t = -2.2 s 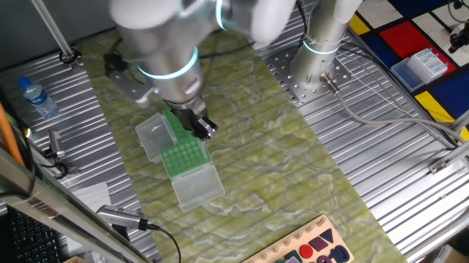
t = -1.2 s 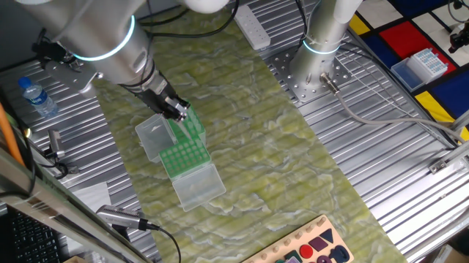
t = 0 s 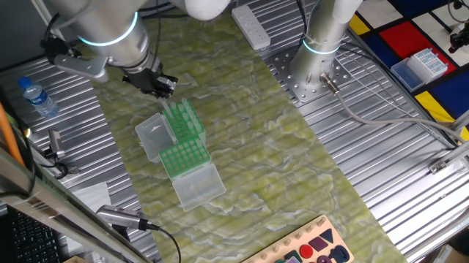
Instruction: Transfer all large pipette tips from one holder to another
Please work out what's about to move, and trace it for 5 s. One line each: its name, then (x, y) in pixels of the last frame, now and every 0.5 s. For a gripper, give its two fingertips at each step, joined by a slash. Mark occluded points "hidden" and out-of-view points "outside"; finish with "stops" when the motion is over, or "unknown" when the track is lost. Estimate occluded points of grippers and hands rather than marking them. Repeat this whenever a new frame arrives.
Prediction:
gripper: (164, 97)/(161, 96) (167, 95)/(164, 94) (170, 94)/(167, 93) (172, 94)/(168, 93) (172, 95)/(169, 94) (175, 98)/(167, 96) (190, 116)/(170, 108) (202, 133)/(185, 123) (207, 145)/(192, 134) (207, 145)/(196, 138) (206, 146)/(197, 140)

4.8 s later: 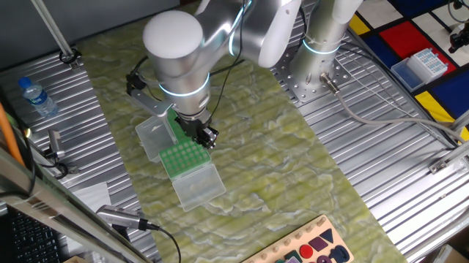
clear large pipette tip: (203, 152) (204, 150) (204, 147) (201, 140) (196, 132) (185, 122) (178, 117) (176, 114) (176, 112) (179, 111) (181, 111)
gripper: (206, 147)/(196, 139) (203, 144)/(199, 141) (204, 139)/(201, 138) (204, 131)/(201, 130) (193, 119)/(190, 117) (180, 111)/(177, 109) (173, 104)/(170, 103) (168, 104)/(165, 103) (173, 101)/(170, 100) (177, 99)/(173, 99) (179, 99)/(176, 99)

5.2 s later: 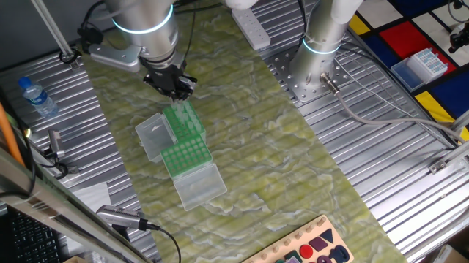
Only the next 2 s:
gripper: (180, 101)/(177, 100) (182, 102)/(179, 102) (184, 103)/(178, 102) (192, 108)/(171, 102) (190, 121)/(179, 115)

